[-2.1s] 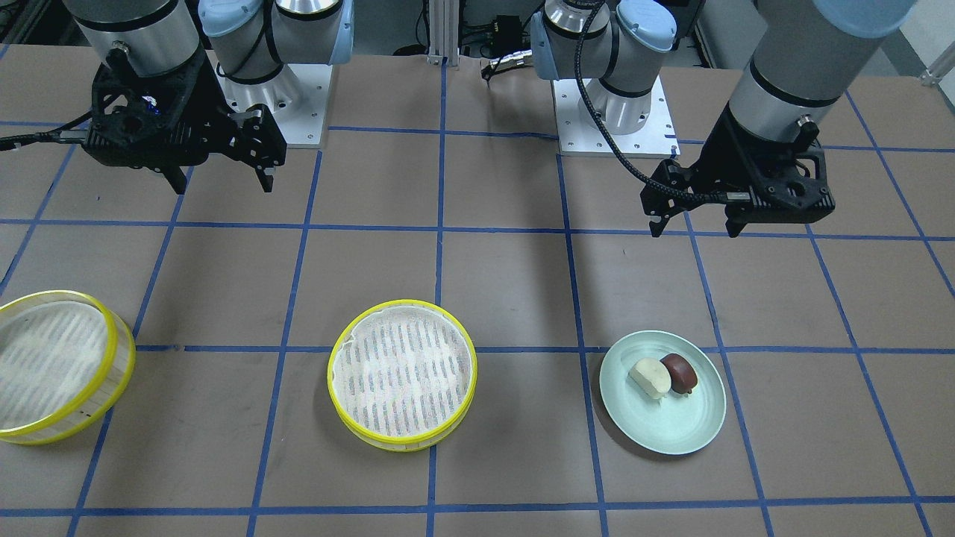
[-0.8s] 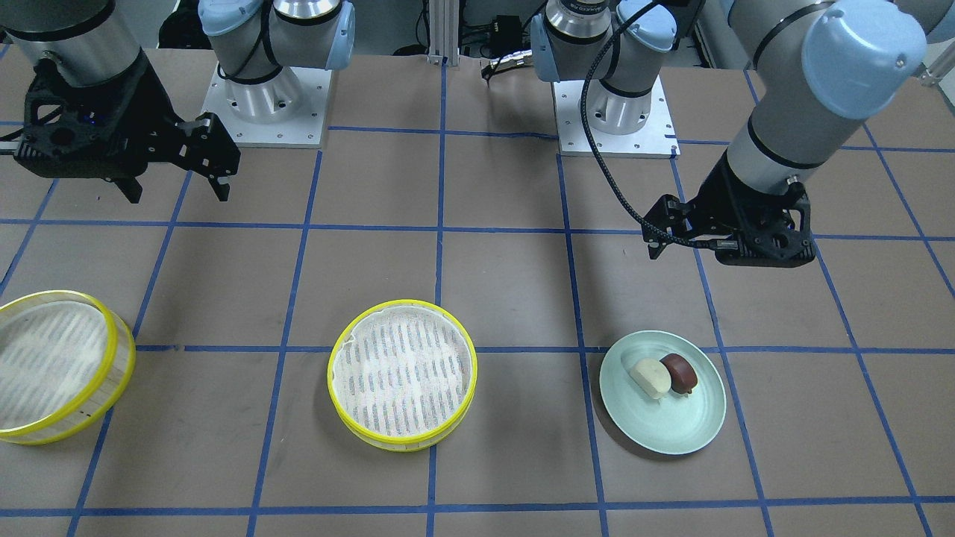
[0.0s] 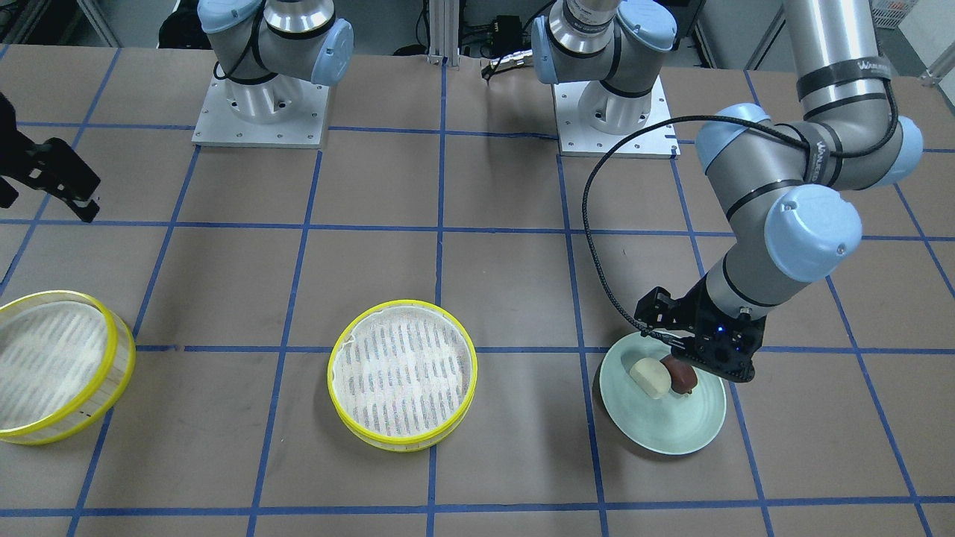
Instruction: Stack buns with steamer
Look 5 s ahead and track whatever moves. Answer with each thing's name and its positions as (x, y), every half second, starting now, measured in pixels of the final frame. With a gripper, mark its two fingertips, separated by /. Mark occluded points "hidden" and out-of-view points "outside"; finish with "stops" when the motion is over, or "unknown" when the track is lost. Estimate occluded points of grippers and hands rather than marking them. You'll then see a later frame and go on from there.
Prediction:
white bun: (649, 379) hidden hidden hidden hidden hidden (473, 380) (450, 379) (433, 379) stops
yellow-rimmed steamer tray: (54, 367) (54, 367) (54, 367) (54, 367) (54, 367) (54, 367) (53, 366) (50, 362) (47, 358) (42, 359) (92, 359)
robot's left gripper: (703, 354)/(646, 332) (682, 386)/(634, 355) (665, 390)/(624, 361) (650, 383)/(640, 377) (644, 389)/(634, 385) (558, 385)/(549, 383) (462, 381)/(453, 379) (443, 369)/(418, 362) (463, 363)/(408, 349) (545, 355)/(484, 348) (664, 350)/(603, 348)
robot's right gripper: (90, 217)/(15, 203) outside outside outside outside outside outside outside outside outside outside

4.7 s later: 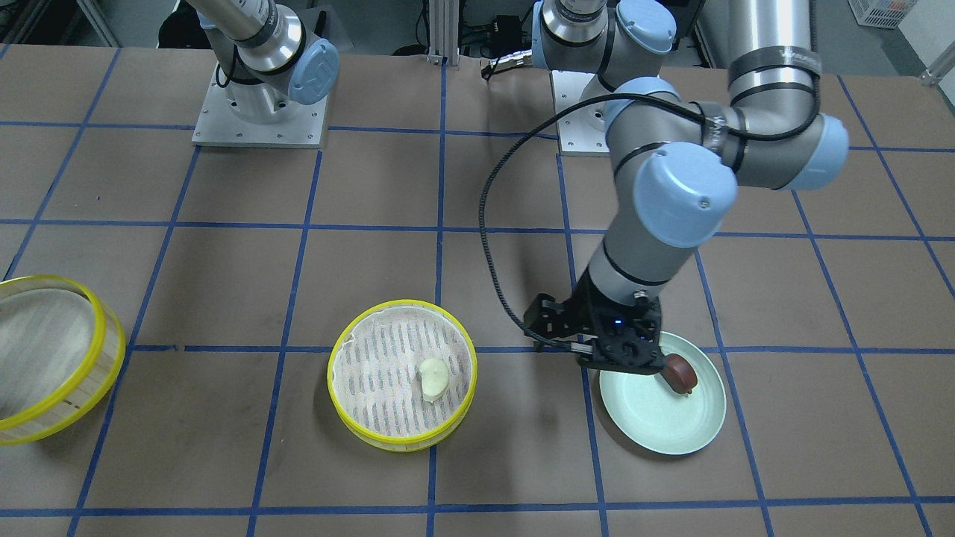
brown bun: (677, 373) (677, 373) (677, 373) (677, 373) (677, 374) (670, 374) (651, 374) (632, 373) (620, 369) (608, 366) (572, 366)
yellow-rimmed steamer tray: (40, 359) (130, 358) (220, 357) (301, 357) (352, 360) (389, 362) (393, 362) stops
robot's left gripper: (597, 354)/(534, 348) (690, 348)/(633, 350) (697, 342)/(650, 356) (691, 351)/(650, 370) (682, 362)/(651, 376) (671, 373)/(665, 377) (662, 374)/(655, 377) (620, 366)/(615, 368) (604, 360)/(599, 362) (593, 358)/(588, 360) (580, 359)/(574, 361)
robot's right gripper: outside outside (124, 336)/(117, 335) (246, 324)/(241, 322) (306, 328)/(301, 325) (323, 333)/(318, 331) (329, 332)/(324, 330) (331, 333)/(325, 331) (332, 333)/(327, 331) (336, 333)/(324, 329) (347, 337)/(301, 320)

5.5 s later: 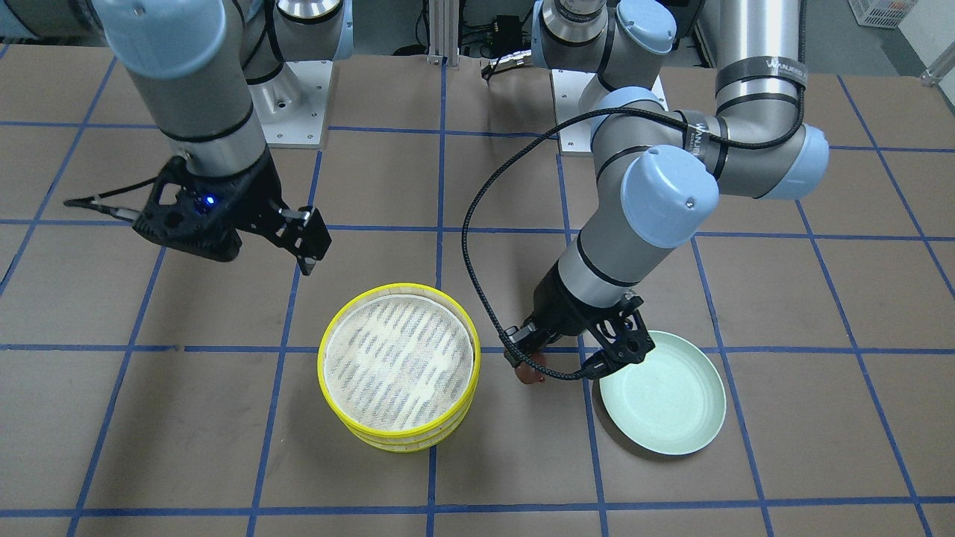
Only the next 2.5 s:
brown bun: (530, 367) (483, 352) (451, 344) (448, 349) (444, 355) (442, 359)
robot's left gripper: (521, 358)/(515, 361) (443, 344)/(438, 347) (445, 329)/(409, 344) (457, 318)/(406, 338) (548, 300)/(487, 308) (647, 236)/(578, 241)
robot's right gripper: (308, 272)/(242, 254) (275, 186)/(199, 170) (271, 174)/(187, 168) (274, 162)/(188, 166) (286, 159)/(201, 166) (265, 171)/(180, 176)

